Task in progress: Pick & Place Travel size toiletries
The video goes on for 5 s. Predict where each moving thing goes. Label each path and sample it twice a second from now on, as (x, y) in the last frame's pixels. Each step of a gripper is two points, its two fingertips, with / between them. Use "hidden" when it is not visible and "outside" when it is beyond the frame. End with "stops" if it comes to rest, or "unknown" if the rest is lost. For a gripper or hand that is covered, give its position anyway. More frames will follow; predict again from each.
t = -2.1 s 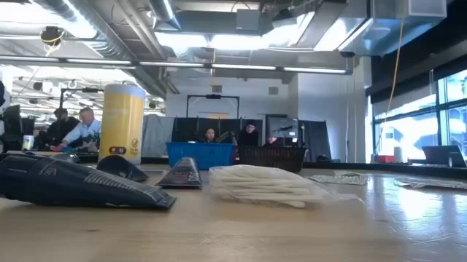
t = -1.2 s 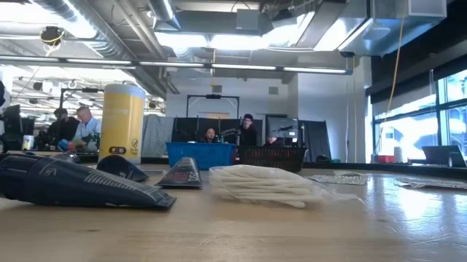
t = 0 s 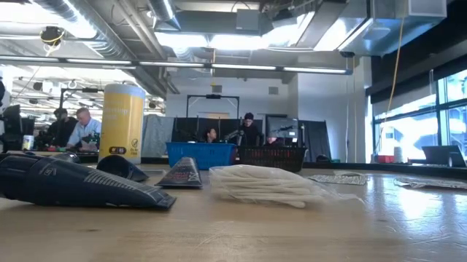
robot's left gripper: outside outside (194, 3)/(194, 2) (192, 39)/(191, 34) (192, 33)/(191, 25) (194, 28)/(193, 20) stops
robot's right gripper: outside (302, 0)/(303, 6) (347, 46)/(347, 49) (350, 63)/(353, 65) (341, 88)/(349, 93) (332, 122)/(343, 126) (343, 141)/(346, 142) (357, 153)/(357, 146) (356, 162)/(355, 153) (354, 177)/(351, 166) (349, 176)/(349, 167)

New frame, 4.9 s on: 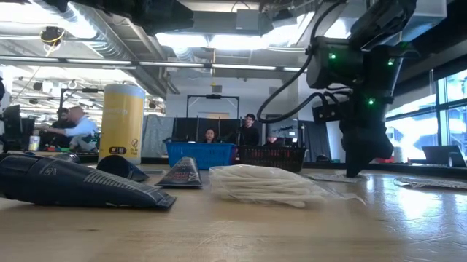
white flat sachet: (339, 176) (335, 171) (331, 165) (327, 159) (318, 146) (309, 133) (302, 137) (296, 151) (293, 160) stops
robot's right gripper: (349, 177)/(349, 166) (352, 175)/(352, 175) (339, 162)/(339, 162) (322, 145)/(322, 145) (325, 141)/(325, 141) (314, 111)/(314, 111) (286, 81)/(286, 81) (297, 105)/(298, 105) (307, 128)/(311, 130) (307, 147)/(315, 149) (308, 155)/(315, 158)

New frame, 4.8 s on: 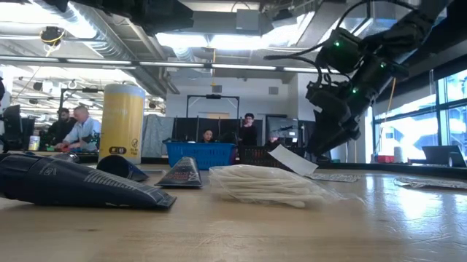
white flat sachet: (293, 160) (293, 160) (293, 160) (291, 165) (289, 170) (287, 172) (287, 172) (287, 172) (284, 167) (284, 150) (284, 133)
robot's left gripper: (195, 25)/(194, 16) (195, 24)/(194, 16) (196, 19)/(195, 12) (196, 15)/(196, 7) stops
robot's right gripper: (306, 151)/(313, 155) (305, 152)/(311, 158) (304, 161)/(310, 166) (301, 160)/(304, 163) (295, 152)/(296, 155) (300, 145)/(300, 144) (306, 171)/(307, 168) (300, 169)/(301, 168) (299, 176)/(299, 175) (302, 173)/(302, 173) (293, 147)/(293, 147)

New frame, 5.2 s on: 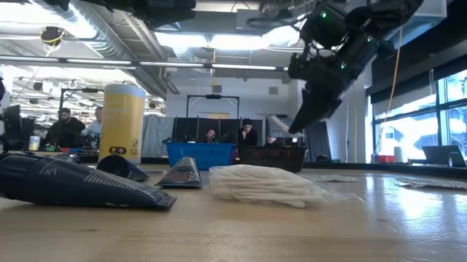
white flat sachet: (285, 127) (280, 110) (279, 109) (278, 112) (275, 126) (270, 134) (271, 143) (271, 143) hidden hidden hidden
robot's right gripper: (290, 131)/(290, 131) (289, 116)/(289, 116) (285, 92)/(285, 92) (287, 112)/(287, 112) (289, 139)/(289, 139) (280, 142)/(280, 142) (282, 148)/(282, 148) (283, 149)/(283, 149) (284, 150)/(283, 147) (277, 141)/(277, 139) (272, 98)/(272, 98)

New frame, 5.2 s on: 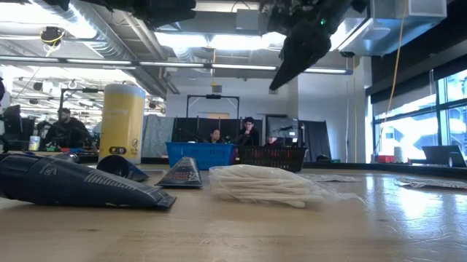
white printed sachet: hidden hidden hidden hidden hidden hidden hidden (258, 166) (249, 150) (251, 131) (263, 123)
robot's right gripper: (272, 88)/(272, 88) (266, 78)/(266, 78) (256, 107)/(255, 107) (248, 144)/(249, 142) (254, 165)/(256, 163) (253, 179)/(255, 177) (254, 178)/(255, 178) (254, 164)/(254, 164) (250, 147)/(250, 147) (256, 122)/(256, 122) (270, 117)/(270, 117)

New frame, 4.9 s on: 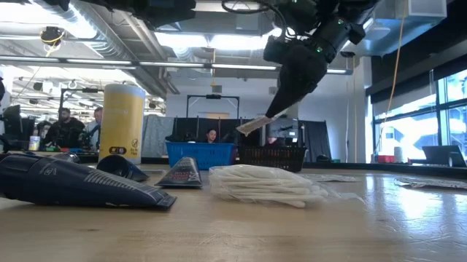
white printed sachet: (261, 122) (266, 123) (270, 130) (271, 143) hidden hidden hidden hidden hidden hidden hidden
robot's right gripper: (268, 116)/(268, 116) (274, 118)/(274, 118) (276, 117)/(276, 117) (278, 137)/(278, 137) (280, 143)/(280, 143) (279, 137)/(280, 142) (275, 93)/(275, 99) (298, 72)/(297, 74) (313, 70)/(313, 71) (336, 73)/(336, 74) (355, 68)/(355, 69)

